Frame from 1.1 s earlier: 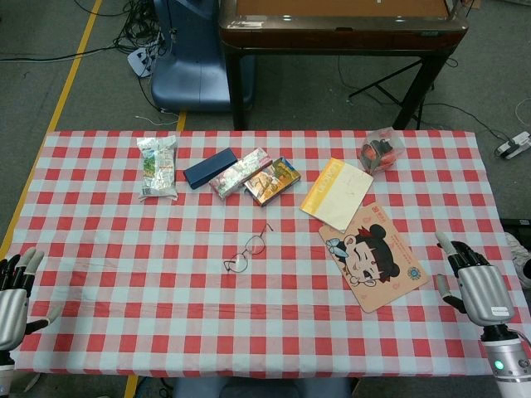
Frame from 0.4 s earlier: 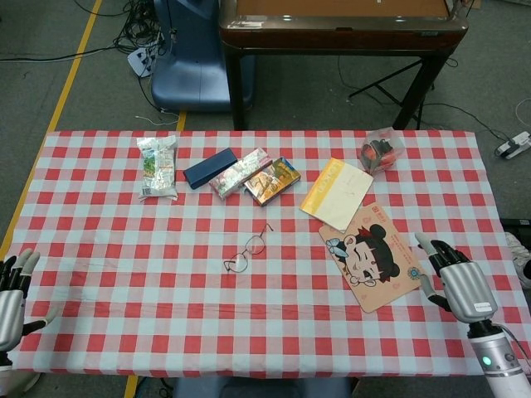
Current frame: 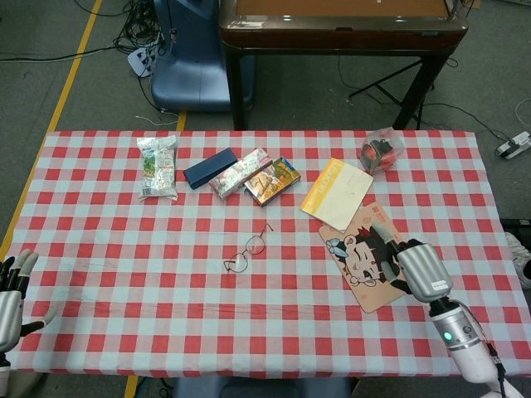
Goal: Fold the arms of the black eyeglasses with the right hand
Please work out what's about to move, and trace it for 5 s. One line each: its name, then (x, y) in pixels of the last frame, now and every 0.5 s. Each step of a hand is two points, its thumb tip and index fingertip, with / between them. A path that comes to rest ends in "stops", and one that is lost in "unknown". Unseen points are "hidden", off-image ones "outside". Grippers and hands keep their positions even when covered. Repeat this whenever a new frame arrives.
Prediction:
left robot hand: (55, 308)/(37, 254) (51, 309)/(32, 255) (46, 312)/(25, 257) (42, 314)/(20, 259) (39, 316)/(17, 261) (35, 318)/(13, 263) (34, 319)/(11, 265) (35, 319)/(12, 265) (42, 318)/(22, 262) (42, 320)/(21, 263) (39, 321)/(17, 266)
right robot hand: (383, 263)/(373, 222) (328, 255)/(304, 225) (297, 246)/(274, 218) (277, 252)/(254, 225) (262, 263)/(238, 242) (252, 273)/(229, 254) (249, 277)/(227, 260) (264, 260)/(241, 236) (291, 254)/(264, 223) (268, 289)/(236, 264) (255, 285)/(227, 263)

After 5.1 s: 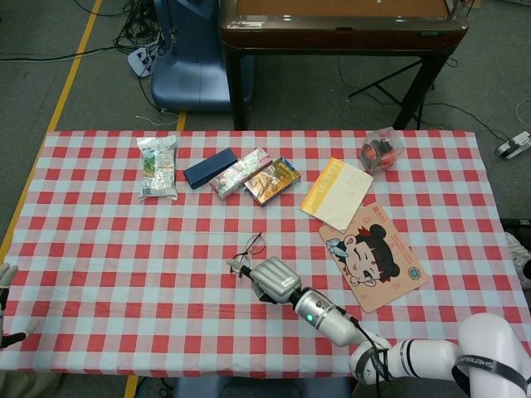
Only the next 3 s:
left robot hand: (38, 321)/(17, 266) (41, 322)/(21, 265) (40, 322)/(19, 266) (39, 323)/(18, 268) (38, 323)/(17, 268) (47, 317)/(27, 263) (60, 309)/(40, 255)
right robot hand: (253, 283)/(227, 260) (258, 277)/(233, 254) (258, 274)/(236, 250) (259, 273)/(239, 250) (263, 267)/(241, 244) (330, 250)/(315, 216) (406, 260)/(399, 220)

